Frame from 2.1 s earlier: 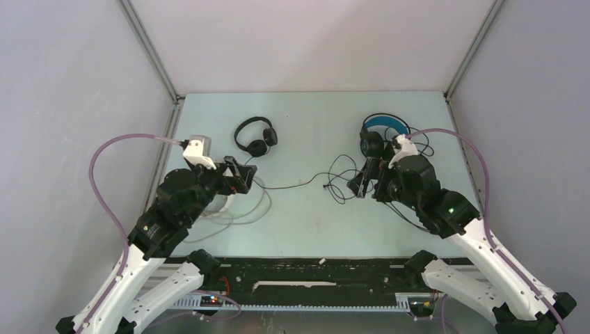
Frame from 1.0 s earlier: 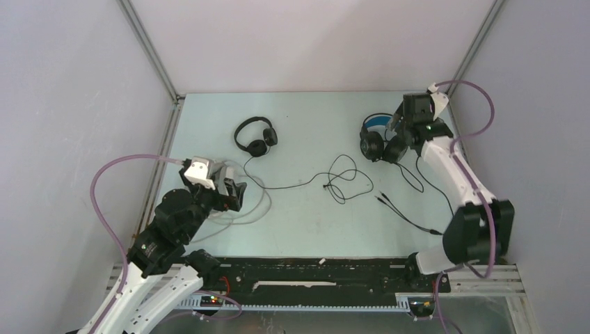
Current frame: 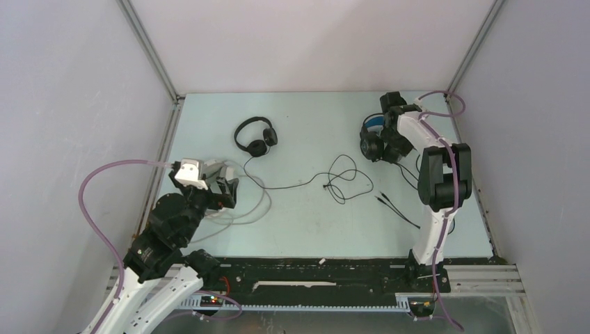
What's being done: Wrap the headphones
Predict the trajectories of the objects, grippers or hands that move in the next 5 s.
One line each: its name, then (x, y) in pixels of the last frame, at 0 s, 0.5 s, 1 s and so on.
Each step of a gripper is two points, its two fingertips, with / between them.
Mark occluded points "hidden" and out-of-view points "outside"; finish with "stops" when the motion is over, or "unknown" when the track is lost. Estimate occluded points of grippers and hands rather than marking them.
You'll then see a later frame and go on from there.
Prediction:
black and blue headset: (384, 138) (381, 136) (357, 124) (325, 122) (321, 147) (309, 173) (305, 174) (303, 178) (298, 182) (292, 179) (287, 165)
robot's left gripper: (208, 174)/(237, 178) (210, 177)/(239, 180) (219, 169)/(247, 171) (240, 158)/(265, 166) (244, 139)/(269, 158) (255, 122)/(280, 150) (268, 129)/(288, 159) (271, 133)/(287, 159) (276, 140)/(278, 143) (265, 139)/(265, 139) (252, 139)/(252, 139)
robot's right gripper: (389, 142)/(405, 154) (393, 143)/(401, 148) (384, 119)/(393, 124) (344, 131)/(350, 132) (339, 152)/(343, 155) (324, 175)/(326, 178) (318, 179)/(321, 182) (315, 183)/(318, 186) (313, 188)/(317, 192) (329, 159)/(339, 166) (322, 153)/(344, 137)

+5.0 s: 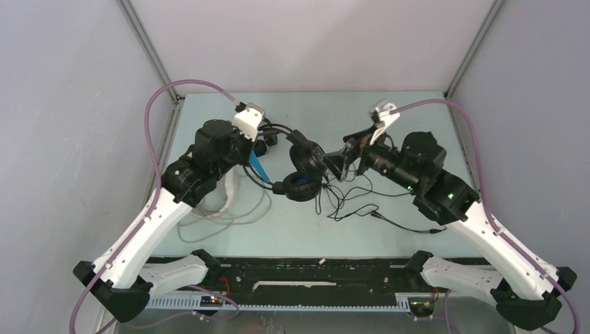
black and blue headset: (287, 163) (288, 170) (293, 167) (303, 155) (308, 151) (303, 148) (291, 139) (279, 131) (271, 124) (244, 107) (218, 96)
robot's left gripper: (253, 140)/(253, 140) (256, 153)/(256, 153) (254, 153)/(264, 157) (243, 130)/(268, 139) (267, 129)/(292, 141) (271, 128)/(282, 133) (262, 128)/(262, 128) (243, 111)/(243, 111) (242, 108)/(242, 108) (197, 100)/(197, 100) (172, 100)/(172, 100)
robot's right gripper: (320, 155)/(342, 138) (294, 172)/(318, 147) (310, 157)/(320, 149) (333, 140)/(344, 136) (332, 145)/(343, 141) (330, 146)/(341, 142) (315, 155)/(338, 141) (328, 165)/(348, 148) (322, 169)/(329, 161) (397, 134)/(397, 134) (438, 142)/(438, 142)

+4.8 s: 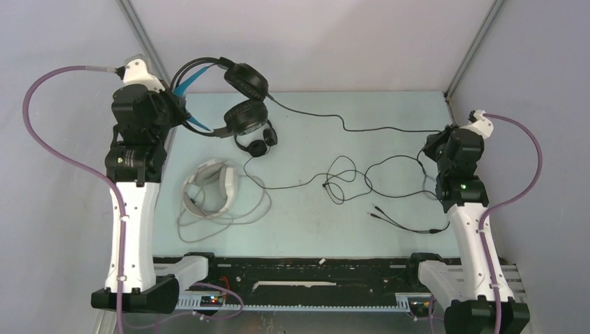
black and blue headset: (221, 97) (211, 93) (223, 102) (234, 113) (242, 116) (248, 124) (268, 159) (285, 189) (288, 204) (273, 194) (268, 183)
robot's left gripper: (181, 99)/(181, 99) (172, 98)/(172, 98) (187, 100)/(187, 100) (203, 105)/(203, 105) (210, 103)/(210, 103) (220, 99)/(220, 99) (254, 124)/(254, 124) (283, 153)/(283, 153) (282, 172)/(282, 172) (253, 159)/(253, 159) (238, 144)/(238, 144)
robot's right gripper: (432, 137)/(432, 137) (440, 138)/(443, 140) (392, 135)/(411, 141) (318, 176)/(328, 152) (301, 196)/(306, 171) (306, 192)/(308, 185) (303, 168)/(303, 168) (298, 158)/(298, 158) (308, 157)/(308, 157) (311, 166)/(311, 166) (305, 175)/(305, 175)

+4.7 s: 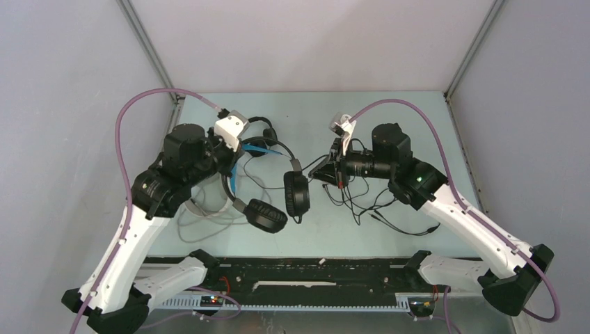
black and blue headset: (268, 186) (267, 180) (267, 170) (266, 160) (266, 145) (266, 130) (267, 121) (267, 114) (267, 114) (272, 139) (282, 184)
robot's left gripper: (243, 150)/(243, 150) (241, 142)/(241, 142) (242, 132)/(242, 132) (231, 133)/(231, 133) (231, 128)/(231, 128) (230, 126)/(230, 126) (228, 120)/(228, 120) (231, 119)/(231, 119) (233, 115)/(233, 115) (232, 129)/(232, 129) (259, 141)/(259, 141)
robot's right gripper: (309, 173)/(309, 173) (304, 171)/(304, 171) (298, 163)/(298, 163) (282, 162)/(283, 162) (271, 160)/(271, 159) (262, 170)/(264, 168) (262, 184)/(264, 180) (273, 192)/(274, 190) (268, 187)/(268, 187) (342, 143)/(342, 143) (353, 138)/(353, 138)

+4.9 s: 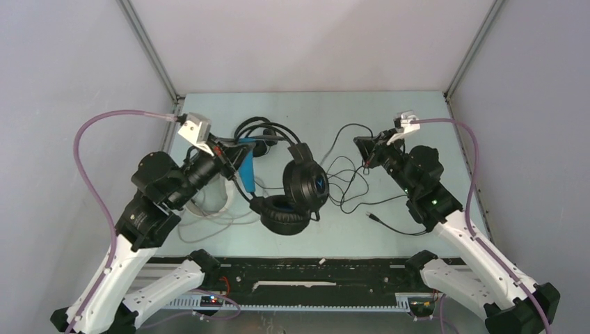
black and blue headset: (281, 181) (284, 210) (287, 231) (288, 213) (288, 195) (279, 166) (267, 132) (262, 117) stops
robot's left gripper: (255, 140)/(255, 140) (287, 167)/(287, 167) (296, 197)/(296, 197) (275, 189)/(275, 189) (261, 175)/(261, 175) (241, 145)/(241, 145) (227, 126)/(227, 126) (227, 129)/(227, 129) (228, 129)/(228, 129) (230, 128)/(230, 128) (235, 129)/(235, 129)
robot's right gripper: (355, 138)/(355, 138) (346, 132)/(346, 132) (347, 128)/(347, 128) (344, 127)/(344, 127) (312, 154)/(312, 154) (288, 175)/(288, 175) (278, 188)/(278, 188) (273, 192)/(273, 192) (276, 184)/(276, 184) (269, 187)/(269, 187) (276, 184)/(277, 183)

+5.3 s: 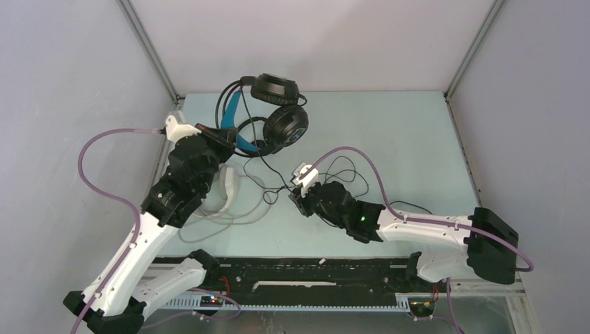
black and blue headset: (264, 114) (254, 105) (241, 100) (239, 95) (238, 92) (241, 93) (243, 95) (249, 98) (255, 100) (266, 122) (274, 138)
robot's left gripper: (234, 129)/(234, 129) (223, 119)/(223, 119) (209, 111)/(209, 111) (212, 101)/(212, 101) (213, 100)/(213, 100) (214, 99)/(214, 99) (219, 100)/(219, 100) (227, 103)/(227, 103) (234, 104)/(234, 104) (245, 114)/(245, 114) (254, 132)/(254, 132)
robot's right gripper: (289, 195)/(294, 190) (311, 188)/(311, 188) (390, 163)/(390, 163) (426, 176)/(426, 176) (406, 174)/(411, 178) (391, 161)/(405, 168) (308, 174)/(318, 153) (269, 192)/(273, 169) (265, 192)/(267, 181) (289, 163)/(289, 163) (310, 156)/(310, 156)

